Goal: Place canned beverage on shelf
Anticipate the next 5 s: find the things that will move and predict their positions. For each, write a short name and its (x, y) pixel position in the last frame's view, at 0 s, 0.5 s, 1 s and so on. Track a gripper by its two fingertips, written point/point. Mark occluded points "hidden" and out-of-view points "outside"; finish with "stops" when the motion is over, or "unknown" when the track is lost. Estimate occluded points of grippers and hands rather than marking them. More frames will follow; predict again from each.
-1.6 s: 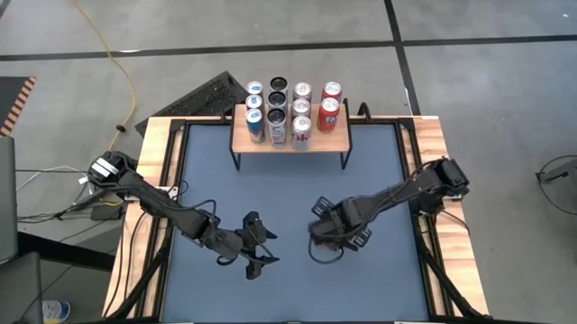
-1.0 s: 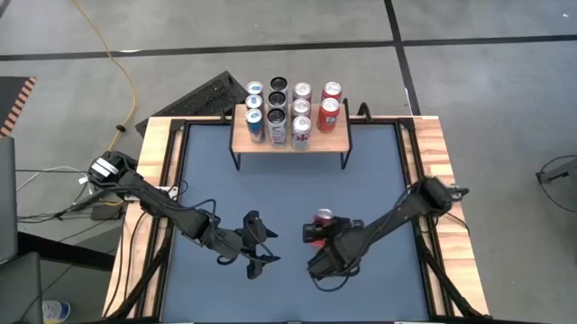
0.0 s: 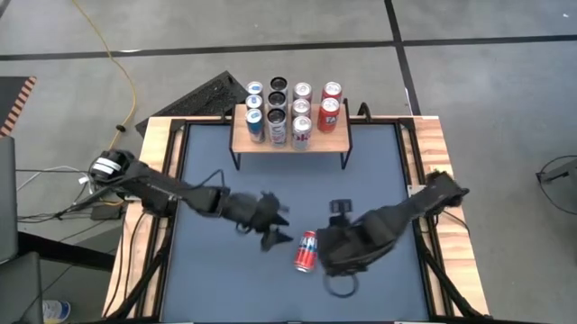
red soda can: (307, 251) (307, 251) (307, 251) (310, 253) (317, 256) (321, 258) (313, 241) (305, 224) (299, 228) (305, 232) (304, 238)
robot's left gripper: (289, 227)/(292, 242) (288, 214)/(296, 224) (293, 230)/(304, 242) (303, 246)/(316, 256) (309, 249)/(322, 258) (321, 257)/(330, 265) (328, 250)/(333, 265) (309, 216)/(315, 233) (295, 219)/(301, 236) (301, 224)/(307, 240) (302, 231)/(308, 250)
robot's right gripper: (328, 240)/(327, 228) (357, 250)/(359, 236) (360, 258)/(362, 245) (362, 269)/(364, 255) (360, 271)/(362, 257) (360, 272)/(362, 259) (358, 282)/(361, 269) (363, 285)/(368, 271) (349, 269)/(354, 257) (343, 263)/(349, 251) (343, 263)/(349, 251)

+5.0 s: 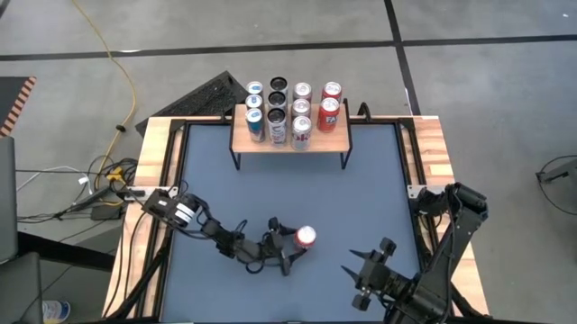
robot's left gripper: (302, 231)/(308, 250) (301, 232)/(307, 253) (293, 232)/(301, 253) (296, 237)/(302, 258) (303, 249)/(305, 269) (310, 253)/(310, 274) (315, 261)/(313, 283) (316, 262)/(313, 284) (296, 245)/(292, 267) (280, 244)/(274, 267) (280, 245)/(274, 268)
robot's right gripper: (343, 263)/(349, 251) (339, 261)/(348, 243) (337, 258)/(346, 240) (318, 254)/(324, 236) (322, 268)/(325, 249) (317, 267)/(319, 248) (318, 270)/(320, 251) (331, 281)/(330, 261) (334, 280)/(331, 260) (330, 279)/(327, 251) (328, 275)/(328, 247)

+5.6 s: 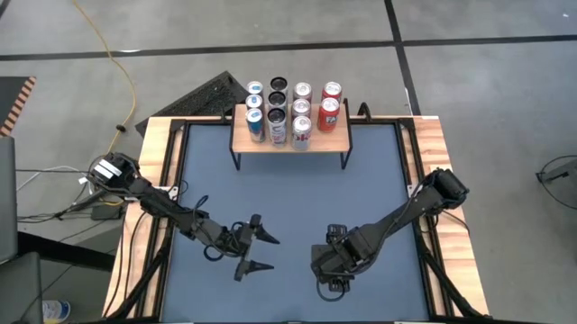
red soda can: hidden hidden hidden (329, 195) (327, 154) (329, 135) (329, 132) (329, 132) (329, 132) (330, 130) hidden
robot's left gripper: (280, 245)/(274, 268) (280, 244)/(274, 267) (280, 244)/(274, 268) (280, 245)/(274, 268) (280, 244)/(274, 267) (281, 239)/(276, 262) (282, 235)/(279, 258) (282, 233)/(279, 256) stops
robot's right gripper: (329, 274)/(329, 249) (328, 271)/(327, 252) (331, 260)/(331, 243) (331, 205)/(333, 189) (328, 162)/(330, 146) (331, 144)/(333, 129) (331, 141)/(332, 125) (330, 142)/(333, 124) (333, 137)/(337, 116) (336, 131)/(341, 110) (327, 129)/(331, 108)

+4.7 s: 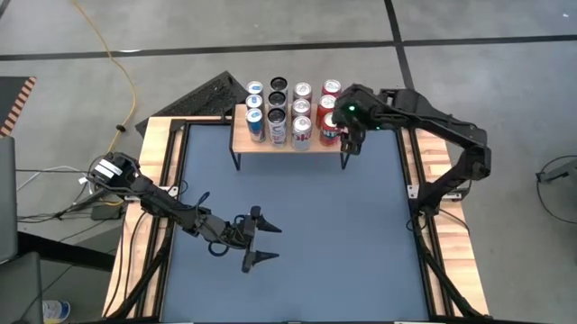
robot's left gripper: (282, 232)/(280, 255) (282, 230)/(280, 253) (281, 230)/(280, 253) (281, 230)/(280, 253) (281, 230)/(280, 253) (281, 230)/(280, 252) (281, 230)/(280, 252) (281, 228)/(281, 250) (281, 227)/(281, 249) (283, 217)/(284, 238) (283, 215)/(285, 237)
robot's right gripper: (338, 132)/(343, 111) (320, 134)/(323, 115) (322, 131)/(325, 113) (328, 139)/(330, 121) (332, 147)/(331, 129) (333, 148)/(335, 128) (333, 160)/(338, 144) (330, 152)/(337, 137) (335, 149)/(342, 134) (358, 92)/(367, 85) (353, 82)/(355, 80)

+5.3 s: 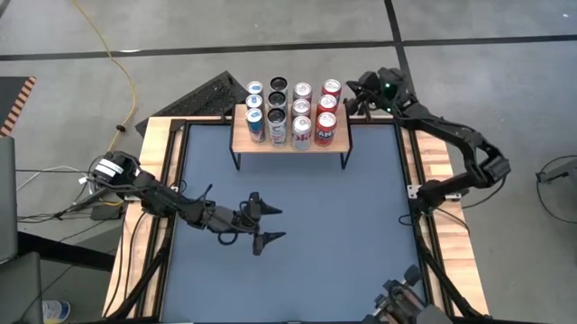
robot's left gripper: (283, 213)/(285, 234) (283, 211)/(286, 232) (283, 211)/(286, 231) (283, 211)/(286, 231) (283, 211)/(286, 232) (279, 206)/(279, 228) (230, 197)/(220, 217) (215, 215)/(198, 240) (212, 231)/(192, 251) (213, 236)/(194, 255) (219, 227)/(205, 248)
robot's right gripper: (349, 82)/(349, 82) (337, 90)/(337, 90) (338, 89)/(338, 89) (348, 113)/(348, 113) (333, 130)/(333, 130) (349, 131)/(349, 131) (384, 143)/(384, 143) (391, 163)/(391, 163) (378, 180)/(378, 180) (363, 188)/(363, 188) (360, 190)/(360, 190)

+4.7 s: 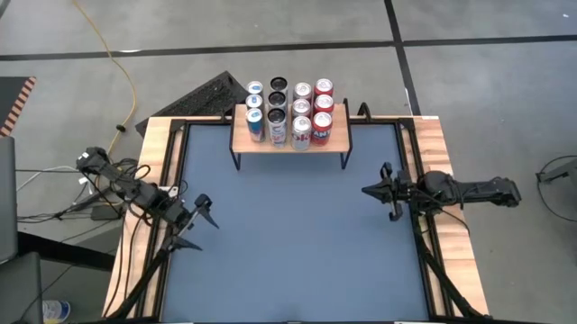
robot's left gripper: (219, 230)/(203, 250) (221, 217)/(210, 239) (217, 225)/(203, 246) stops

